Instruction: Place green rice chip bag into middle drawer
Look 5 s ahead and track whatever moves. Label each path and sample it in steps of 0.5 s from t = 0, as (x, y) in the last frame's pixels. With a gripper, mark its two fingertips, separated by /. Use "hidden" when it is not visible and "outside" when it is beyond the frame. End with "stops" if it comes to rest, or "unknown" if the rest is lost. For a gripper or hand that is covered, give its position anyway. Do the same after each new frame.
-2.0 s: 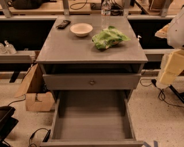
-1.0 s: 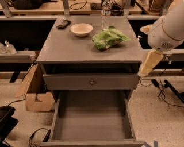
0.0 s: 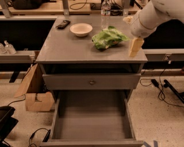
green rice chip bag: (110, 38) (110, 38) (110, 38) (110, 38) (110, 40) (112, 41) (112, 42) (112, 40) (113, 35) (116, 29) (121, 23)
robot gripper: (132, 57)/(124, 19) (128, 44)/(119, 8) (124, 42)/(113, 11) (119, 47)/(106, 20) (120, 54)/(105, 31) (120, 53)/(109, 36) (119, 52)/(113, 41) (118, 50)/(114, 40) (117, 45)/(114, 36) (120, 40)/(117, 31) (124, 35)/(121, 26)

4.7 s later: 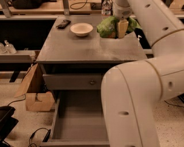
green rice chip bag: (117, 27) (123, 21) (137, 25) (155, 34) (156, 53) (151, 69) (148, 74) (143, 90) (132, 109) (123, 117) (118, 114)
robot gripper: (121, 38)/(118, 29) (125, 34)/(123, 25) (138, 40)/(135, 30) (155, 51)/(152, 40) (154, 69)/(152, 57) (147, 82)/(147, 72) (145, 87)/(145, 77) (140, 102)/(139, 92) (129, 120)/(129, 111) (120, 126)/(119, 118) (115, 123)/(114, 115)

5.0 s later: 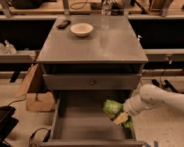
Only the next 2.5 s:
green rice chip bag: (118, 114) (112, 111) (106, 108) (105, 109) (105, 113) (105, 117)
robot gripper: (115, 123)/(114, 115) (108, 119)/(108, 112) (101, 115)/(101, 109) (100, 116)/(100, 109) (100, 117)/(103, 106) (99, 117)/(106, 103)

